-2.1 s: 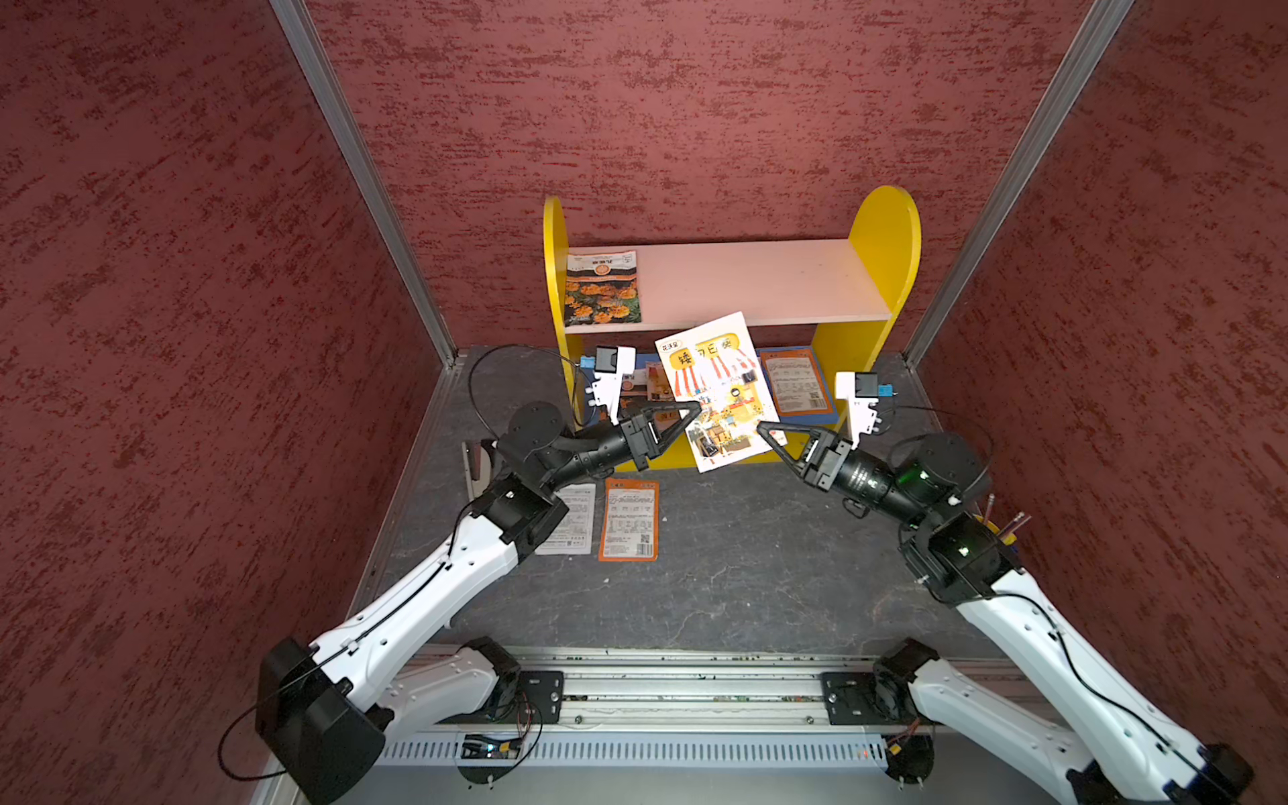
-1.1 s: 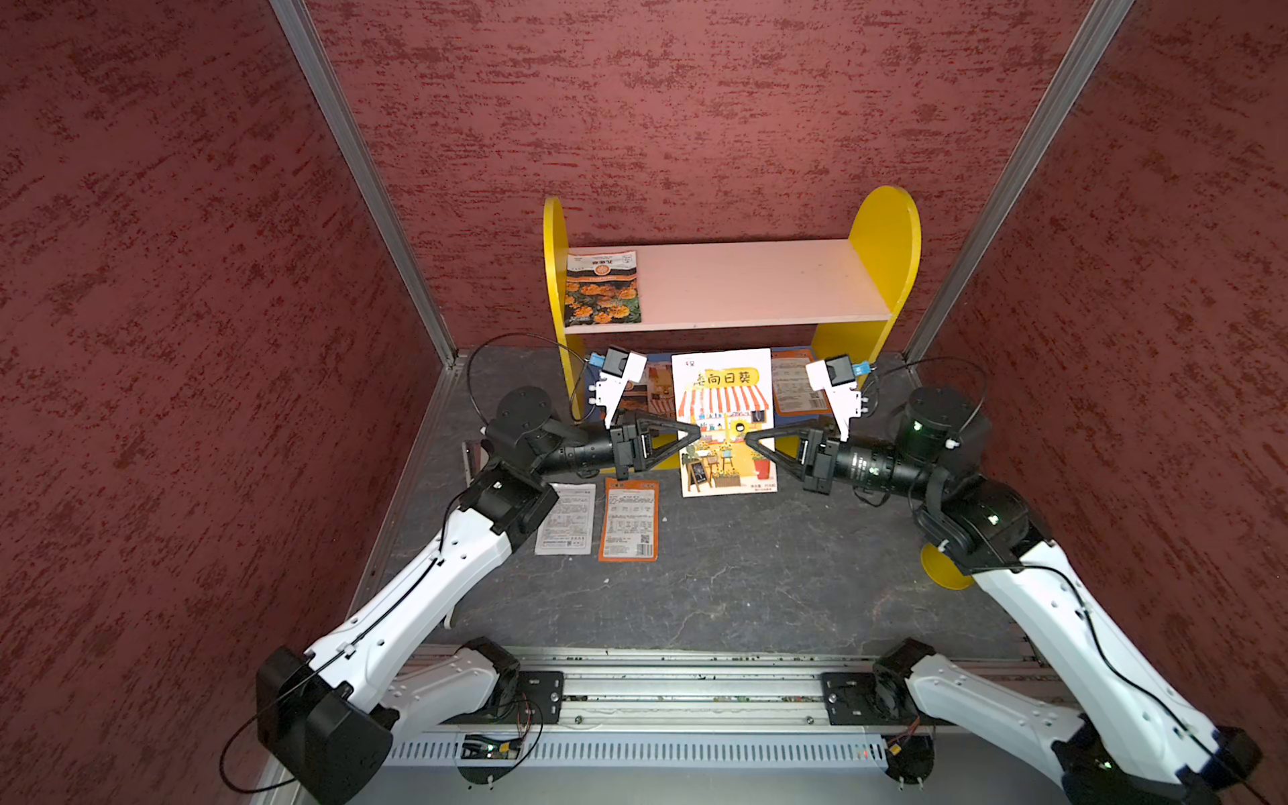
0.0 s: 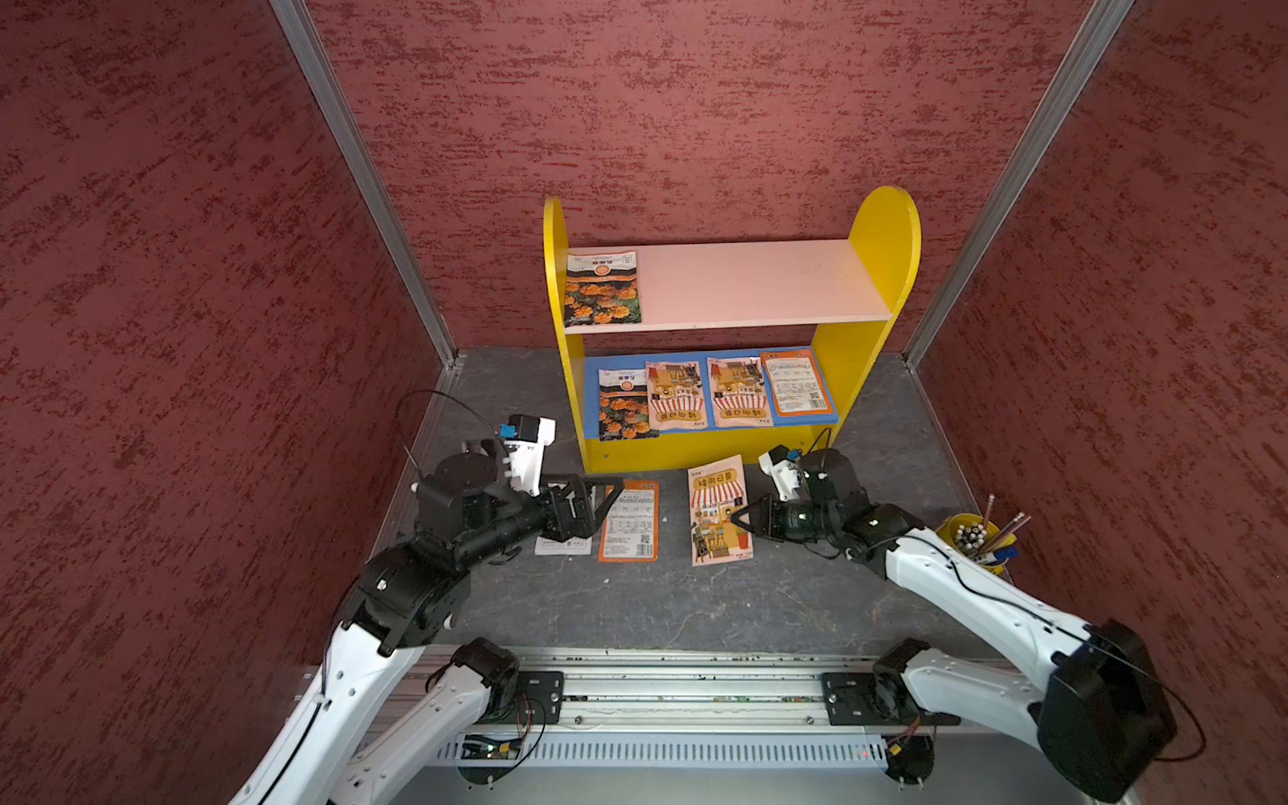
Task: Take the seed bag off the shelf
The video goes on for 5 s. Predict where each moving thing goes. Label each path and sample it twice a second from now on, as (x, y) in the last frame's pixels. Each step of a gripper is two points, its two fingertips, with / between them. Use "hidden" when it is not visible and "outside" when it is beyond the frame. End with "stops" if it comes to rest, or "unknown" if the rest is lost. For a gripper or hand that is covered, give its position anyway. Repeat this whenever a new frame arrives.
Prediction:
striped-awning sunflower seed bag: (721, 511) (703, 514) (693, 513) stops
robot's left gripper: (579, 478)/(622, 483) (566, 484)/(610, 489) (567, 488)/(614, 490) (572, 490)/(617, 496) (577, 492)/(622, 497) (618, 426)/(666, 433) (653, 306)/(718, 316) (616, 280)/(682, 285) (588, 278)/(651, 279) (597, 294)/(659, 296) (608, 305)/(671, 305)
robot's right gripper: (733, 518)/(733, 518) (714, 522)/(715, 522) (704, 513)/(704, 513) (704, 515)/(711, 517) (722, 505)/(740, 508) (715, 491)/(733, 488) (725, 493)/(742, 488) (731, 490)/(752, 484) stops

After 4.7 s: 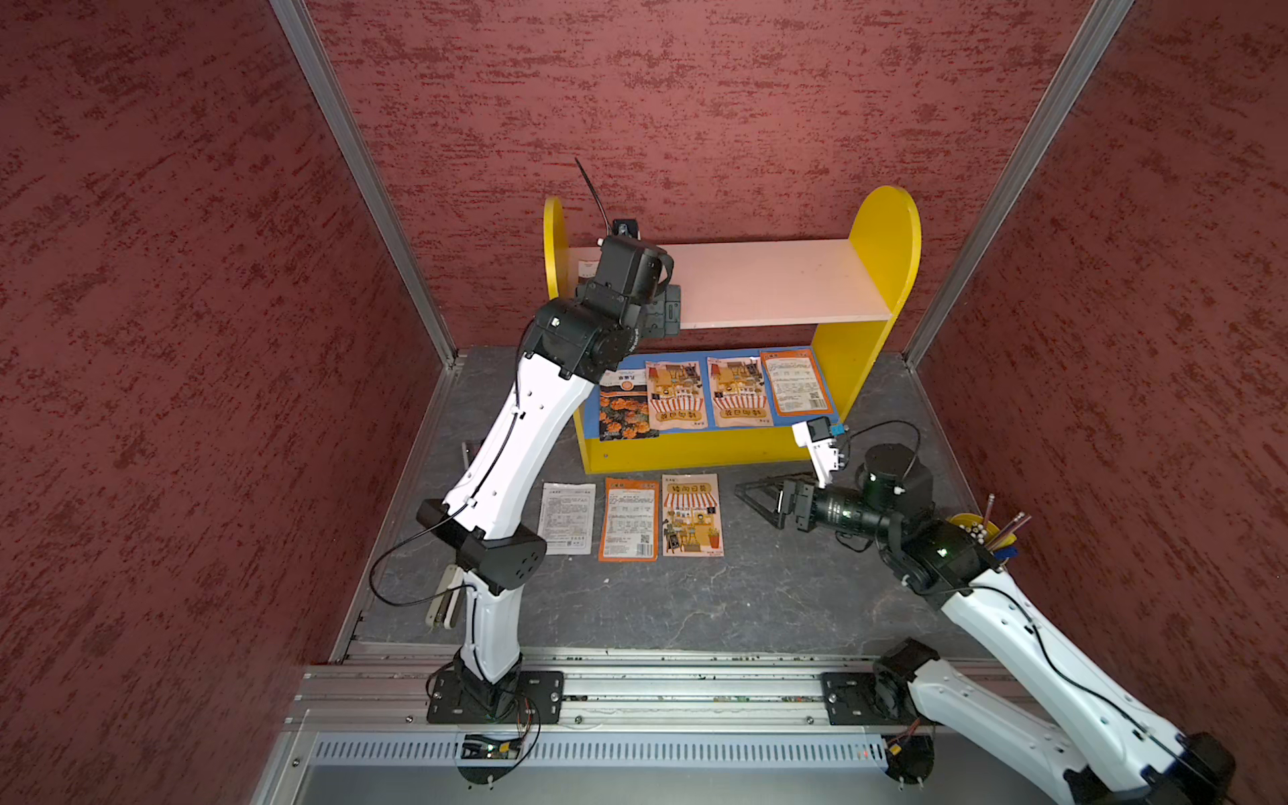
orange marigold seed bag: (614, 300) (620, 304) (620, 304) (620, 304) (620, 304) (635, 305) (661, 306) (675, 356) (668, 389) (674, 405) (685, 420)
robot's left gripper: (604, 299)/(666, 300) (610, 301)/(673, 301) (621, 289)/(688, 299) (567, 411)/(627, 437) (583, 476)/(633, 499) (595, 475)/(644, 497) (599, 465)/(646, 483) (629, 427)/(656, 429) (655, 405)/(660, 407) (659, 409)/(659, 409) (675, 431)/(675, 432)
robot's right gripper: (735, 491)/(757, 485) (733, 475)/(753, 471) (702, 412)/(718, 420) (673, 345)/(683, 362) (648, 325)/(655, 338) (649, 324)/(650, 325) (686, 341)/(686, 341) (724, 397)/(724, 397) (719, 431)/(719, 431) (719, 444)/(724, 439) (715, 444)/(719, 436)

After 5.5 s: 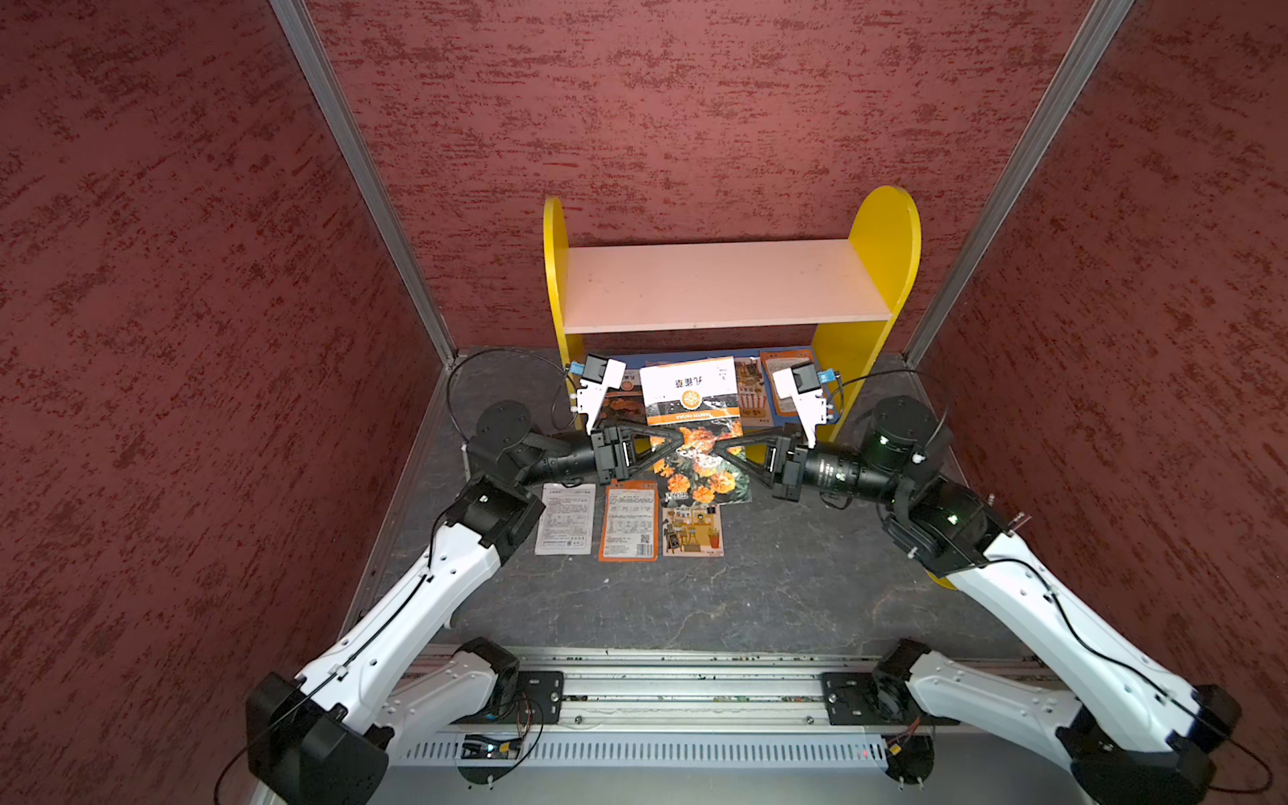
orange marigold seed bag: (696, 431) (729, 456) (745, 480) (761, 503) (758, 500) (755, 502) (755, 509) stops
robot's left gripper: (680, 434)/(681, 439) (639, 439)/(661, 455) (607, 477)/(639, 496) (605, 490)/(638, 506) (604, 493)/(637, 509) (606, 496)/(639, 511) (607, 496)/(639, 511) (606, 498)/(639, 513) (609, 496)/(642, 509) (637, 499)/(672, 513) (655, 504)/(695, 517)
robot's right gripper: (716, 446)/(717, 446) (748, 471)/(749, 471) (776, 503)/(777, 503) (772, 507)/(772, 507) (770, 503)/(770, 503) (767, 505)/(767, 506) (766, 509)/(774, 512) (776, 508)/(795, 515) (770, 467)/(789, 476) (774, 433)/(810, 438) (772, 388)/(813, 385)

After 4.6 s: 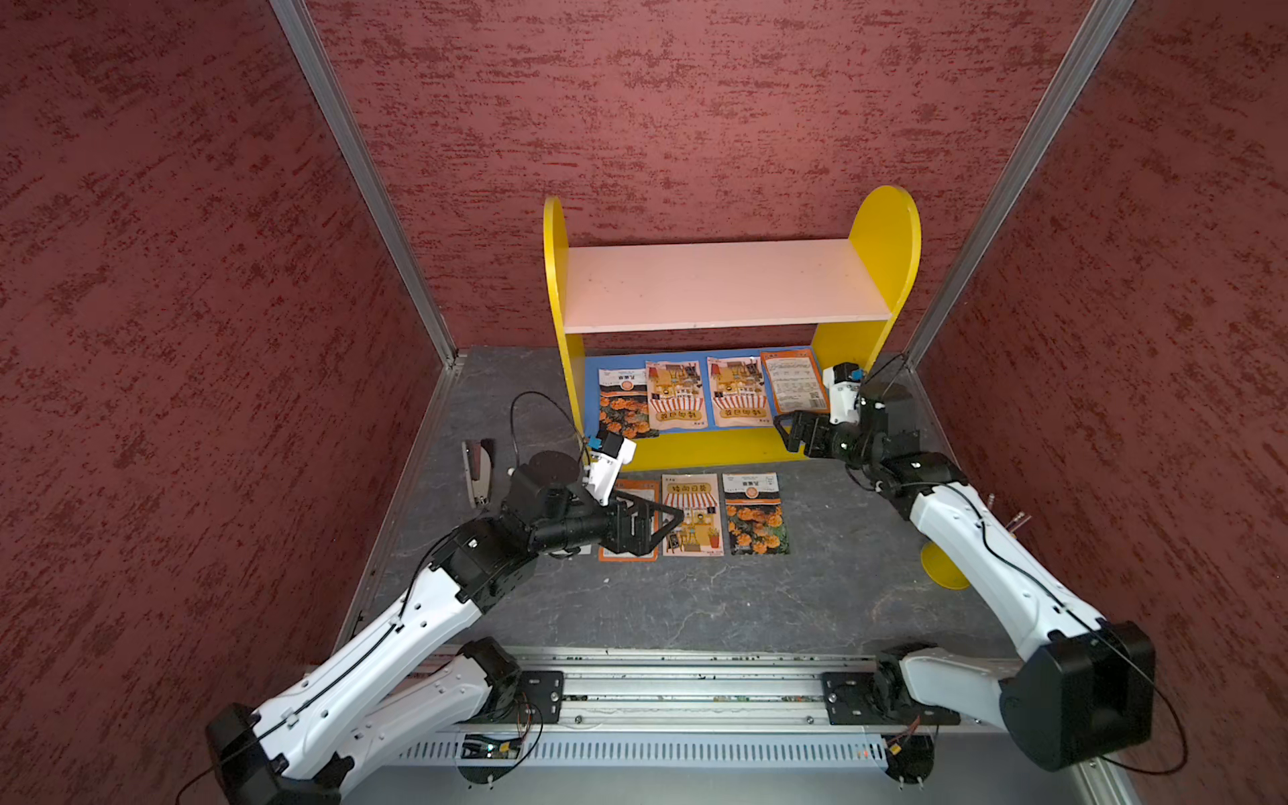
robot's left gripper: (644, 503)/(681, 516) (656, 506)/(697, 518) (658, 506)/(699, 520) (658, 507)/(699, 521) (658, 507)/(699, 521) (659, 506)/(700, 520) (657, 511)/(698, 525) (656, 510)/(697, 524) (655, 510)/(696, 523) (655, 507)/(696, 519) (694, 479)/(726, 477)
robot's right gripper: (774, 420)/(813, 422) (770, 389)/(811, 385) (773, 390)/(810, 386) (780, 406)/(813, 404) (787, 403)/(823, 403) (798, 414)/(828, 425) (785, 421)/(799, 439) (785, 415)/(792, 428) (794, 418)/(795, 420) (801, 408)/(801, 409) (811, 410)/(812, 411)

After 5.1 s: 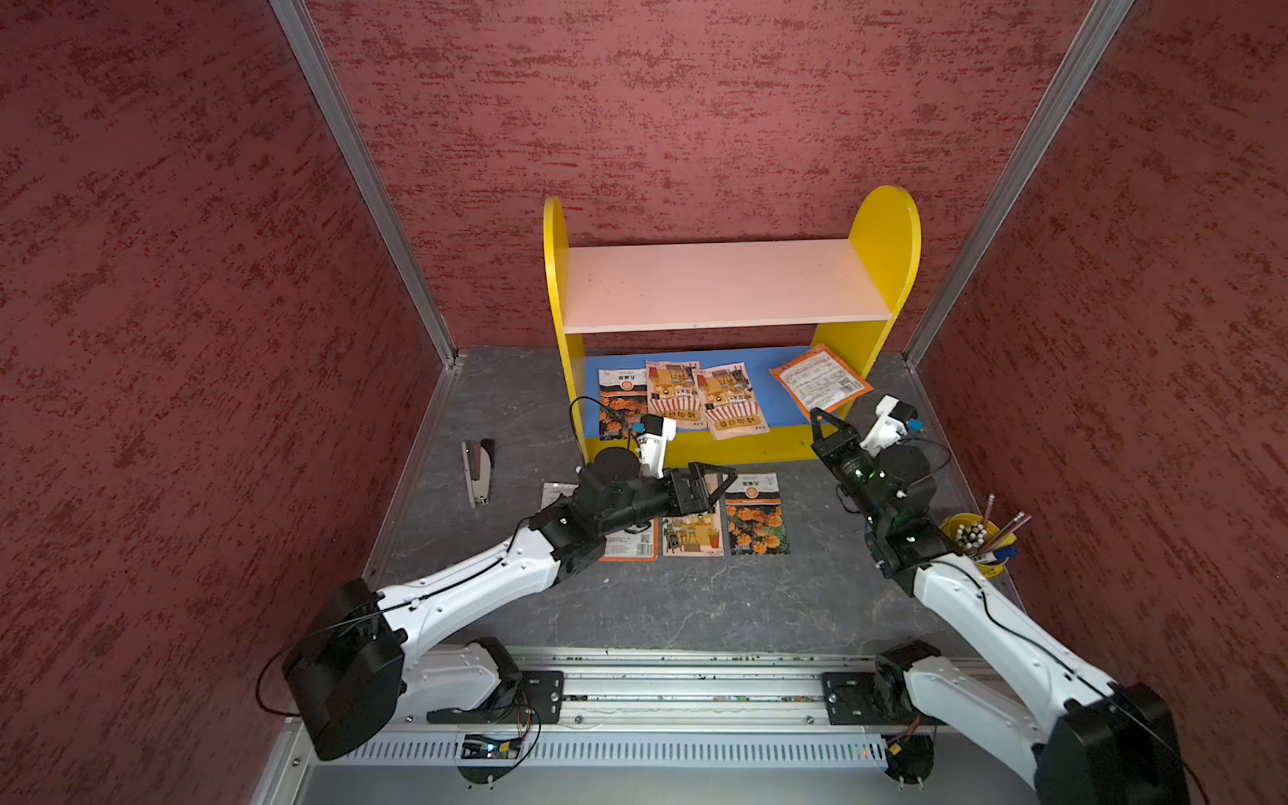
orange-bordered white seed bag: (821, 382) (781, 409) (759, 417) (753, 417) (753, 437) (783, 495) (821, 493) (830, 506) (830, 513) stops
robot's left gripper: (704, 479)/(735, 475) (736, 449)/(762, 438) (748, 437)/(761, 427) (747, 427)/(747, 426) (746, 452)/(746, 452) (776, 505)/(777, 505) (819, 501)/(820, 501) (826, 515)/(827, 515) (825, 518)/(826, 517) (815, 515)/(829, 512) (793, 519)/(827, 514)
robot's right gripper: (813, 412)/(814, 412) (782, 447)/(783, 448) (762, 463)/(763, 463) (760, 467)/(771, 471) (783, 471)/(815, 471) (787, 512)/(832, 493) (802, 547)/(848, 522) stops

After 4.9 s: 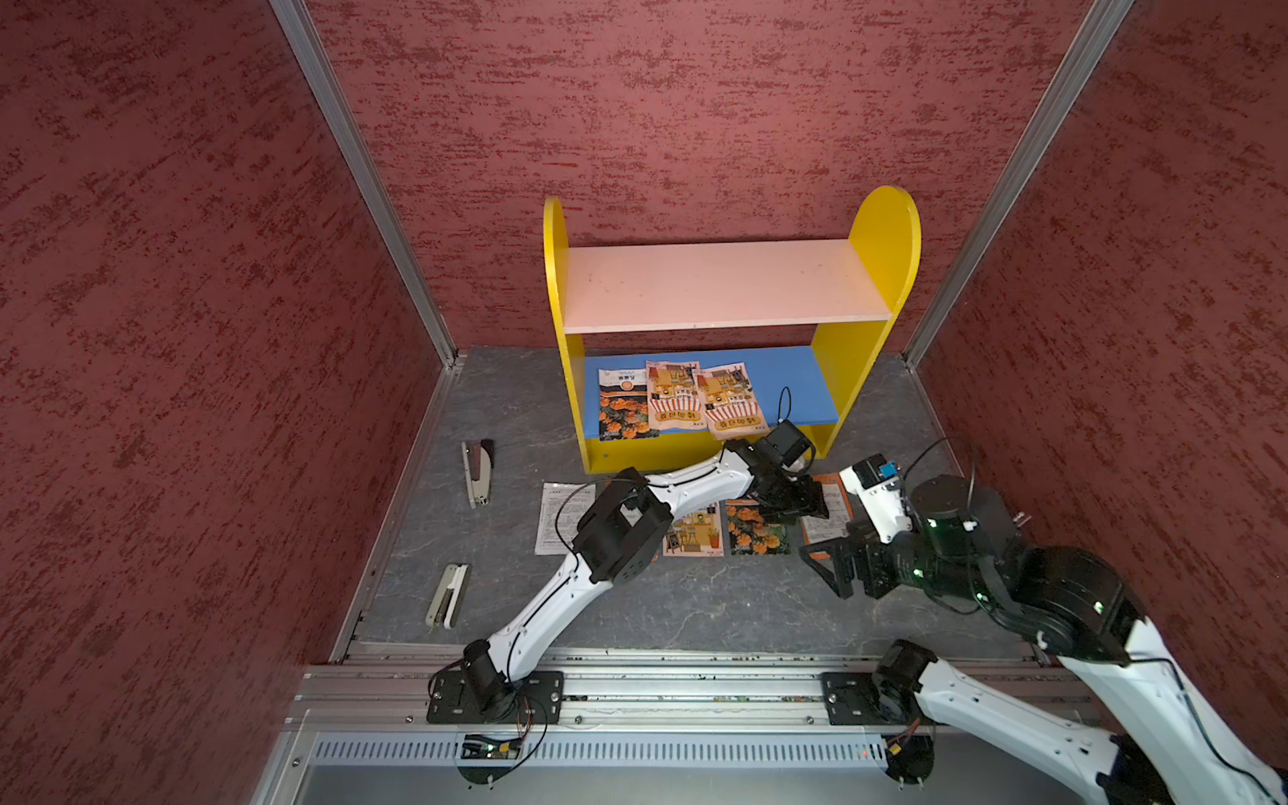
robot's left gripper: (796, 520)/(828, 514) (795, 512)/(828, 505) (798, 501)/(819, 490) (737, 499)/(767, 500) (635, 503)/(679, 509) (598, 508)/(645, 515) stops
robot's right gripper: (799, 554)/(844, 529) (793, 549)/(833, 523) (780, 515)/(820, 493) (752, 471)/(801, 458) (721, 417)/(771, 407) (704, 417)/(748, 407) (716, 414)/(759, 404) (718, 419)/(761, 409) (725, 420)/(769, 411) (734, 425)/(778, 416) (740, 409)/(787, 403)

